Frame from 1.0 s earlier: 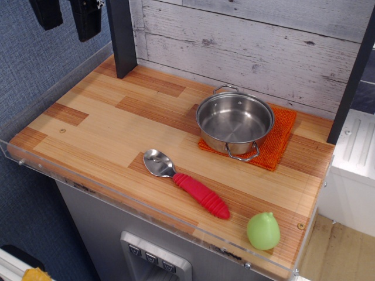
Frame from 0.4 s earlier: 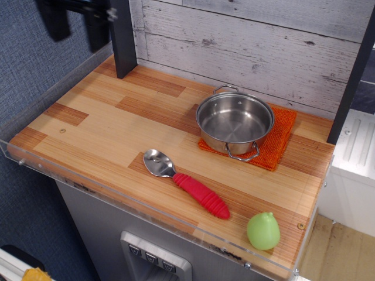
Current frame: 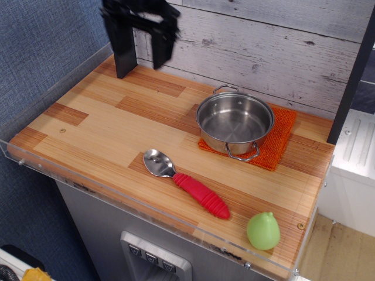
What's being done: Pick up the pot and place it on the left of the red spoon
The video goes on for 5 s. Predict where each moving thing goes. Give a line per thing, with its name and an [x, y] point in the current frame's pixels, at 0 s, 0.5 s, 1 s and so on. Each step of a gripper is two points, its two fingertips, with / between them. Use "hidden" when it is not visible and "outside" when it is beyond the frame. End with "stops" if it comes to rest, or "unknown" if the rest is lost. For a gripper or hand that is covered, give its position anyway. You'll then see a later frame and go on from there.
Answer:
steel pot with two handles: [235, 123] [235, 123] [235, 123] [233, 123] [231, 128] [221, 113] [195, 98] [142, 98] [94, 105] [92, 120] [96, 119]
black robot gripper: [122, 53]/[159, 67] [162, 85]/[198, 98] [173, 110]/[209, 123] [181, 117]/[202, 125] [191, 122]/[198, 124] [181, 105]/[188, 107] [152, 92]/[159, 93] [100, 94]/[107, 95] [52, 104]/[60, 104] [52, 120]/[59, 120] [57, 124]/[64, 124]

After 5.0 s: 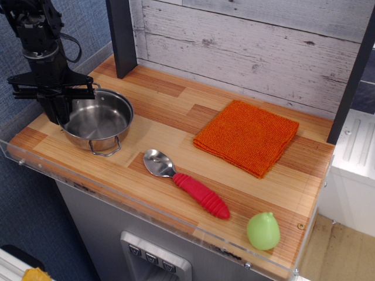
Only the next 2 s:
black robot gripper: [57, 124]/[64, 124] [40, 123]/[66, 123] [33, 95]/[76, 101] [85, 81]/[128, 94] [151, 81]/[195, 100]

